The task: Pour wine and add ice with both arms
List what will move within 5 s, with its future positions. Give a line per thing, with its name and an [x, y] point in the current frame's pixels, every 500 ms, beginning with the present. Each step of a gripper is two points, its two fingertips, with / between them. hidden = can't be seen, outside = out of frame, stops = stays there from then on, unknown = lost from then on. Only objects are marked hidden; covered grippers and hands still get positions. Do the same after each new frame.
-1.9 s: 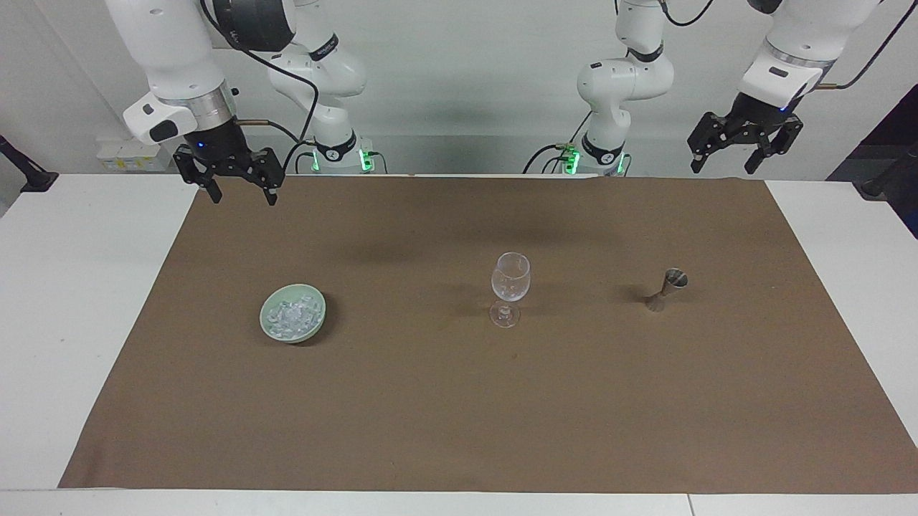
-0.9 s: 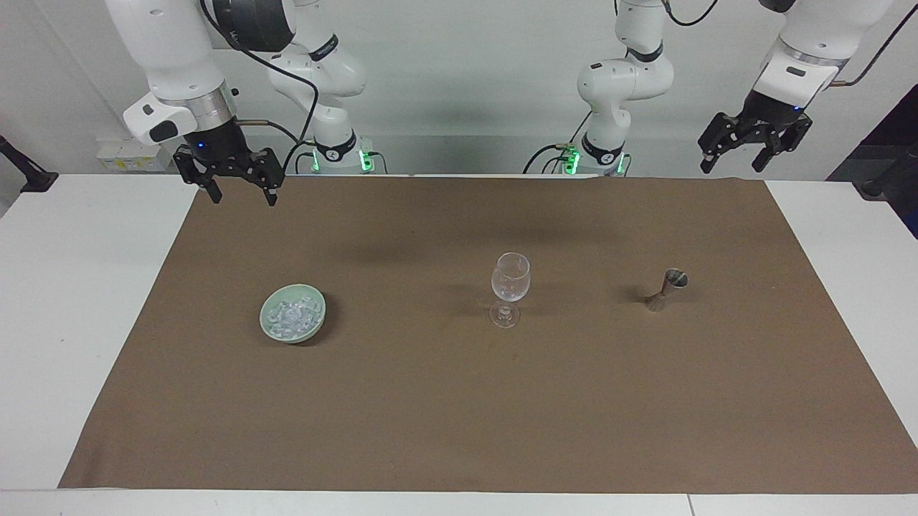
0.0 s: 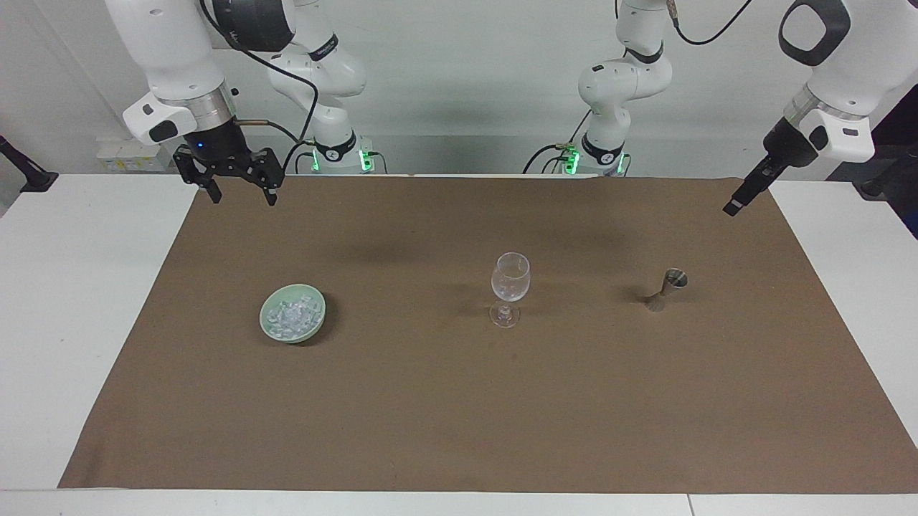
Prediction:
robot's left gripper: [730, 212]/[749, 190] [747, 235]/[739, 206] [749, 257]/[733, 225] [724, 289]/[708, 255] [713, 300]/[695, 268] [701, 312]/[681, 279] [674, 314]/[658, 282] [671, 313]/[655, 281] [666, 310]/[653, 283] [664, 304]/[653, 283] [660, 298]/[655, 289]

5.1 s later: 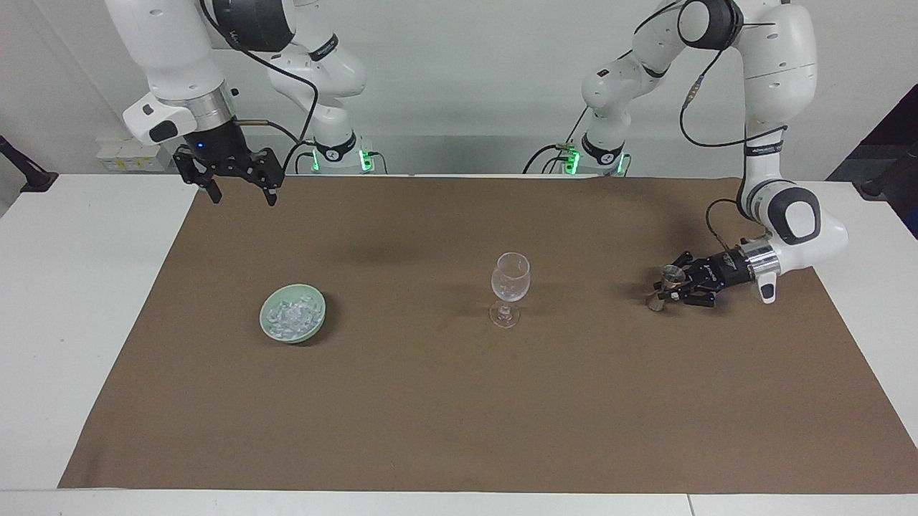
metal jigger: [664, 288] [666, 288] [672, 291] [656, 290] [613, 283] [586, 270] [567, 262] [553, 263] [546, 264] stops
robot's left gripper: [659, 297]/[655, 289] [659, 297]/[656, 289] [668, 300]/[663, 291] [652, 301]/[647, 291] [607, 296]/[603, 285] [582, 280]/[579, 270] [562, 275]/[559, 265] [548, 276]/[546, 266] stops

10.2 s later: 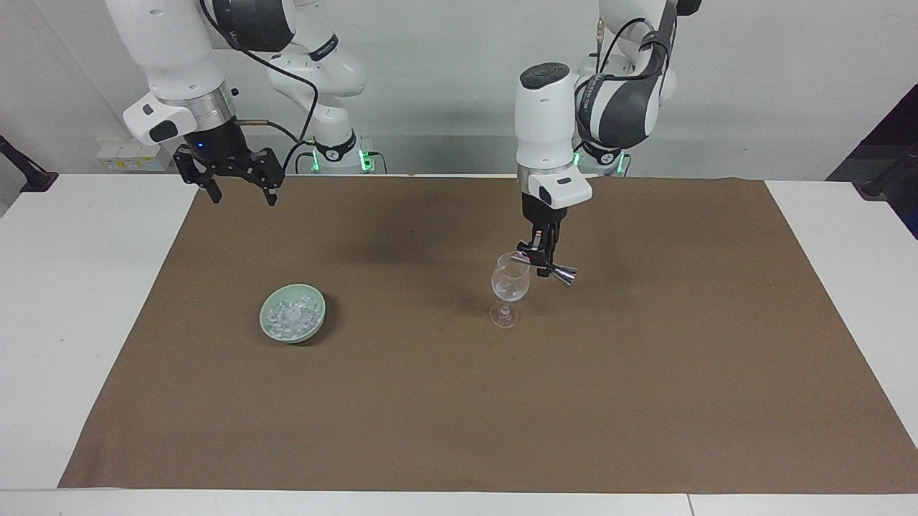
metal jigger: [544, 267] [545, 268] [545, 274] [538, 272] [539, 271] [539, 271] [550, 264] [582, 270] [619, 282] [644, 287] [658, 287]
robot's left gripper: [544, 276]/[547, 269] [545, 277]/[548, 271] [546, 283]/[550, 276] [539, 283]/[543, 276] [541, 282]/[544, 275] [541, 282]/[545, 275] [547, 272]/[548, 264] [575, 281]/[572, 272] [614, 296]/[609, 286] [645, 303]/[639, 294] [653, 298]/[648, 290]

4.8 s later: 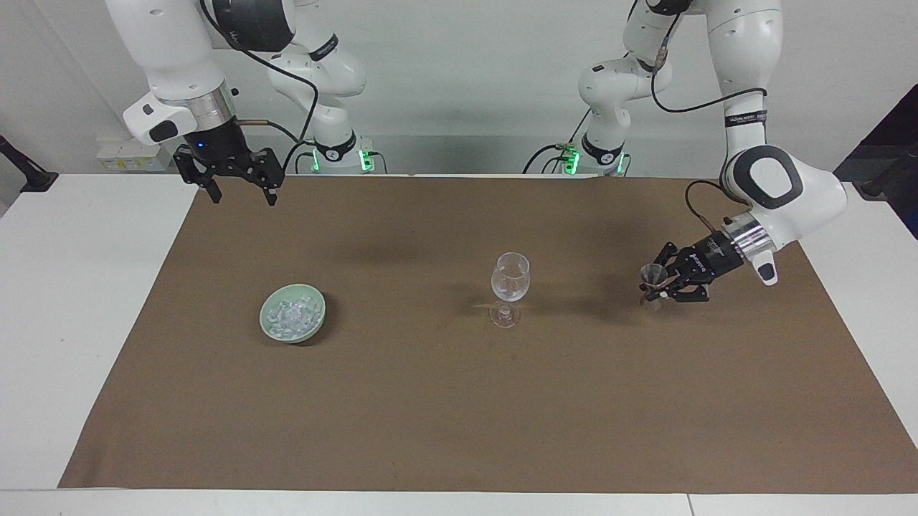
robot's left gripper: [648, 300]/[643, 291] [661, 301]/[656, 293] [650, 308]/[645, 300] [648, 308]/[642, 300] [647, 309]/[640, 299] [666, 317]/[643, 285] [690, 305]/[669, 276] [719, 288]/[704, 264] [743, 279]/[746, 260] [757, 257]/[789, 250] [692, 241]/[735, 244]

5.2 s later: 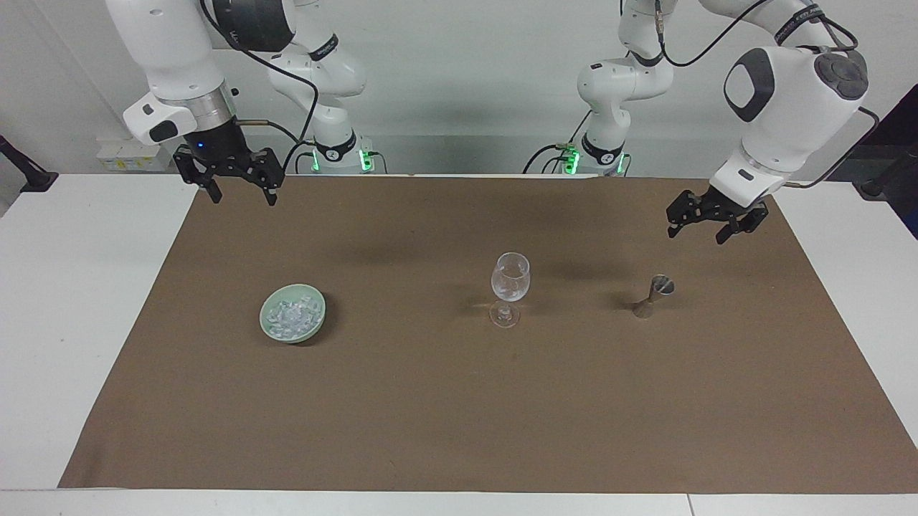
robot's left gripper: [673, 235]/[718, 240] [675, 200]/[723, 206] [695, 173]/[746, 176] stops
robot's right gripper: [220, 199]/[271, 202] [220, 199]/[271, 202] [220, 199]/[271, 202] [220, 199]/[271, 202] [220, 199]/[271, 202] [220, 199]/[271, 202] [220, 199]/[271, 202] [219, 199]/[270, 202] [203, 202]/[253, 206] [226, 255]/[272, 258] [258, 295]/[301, 297]

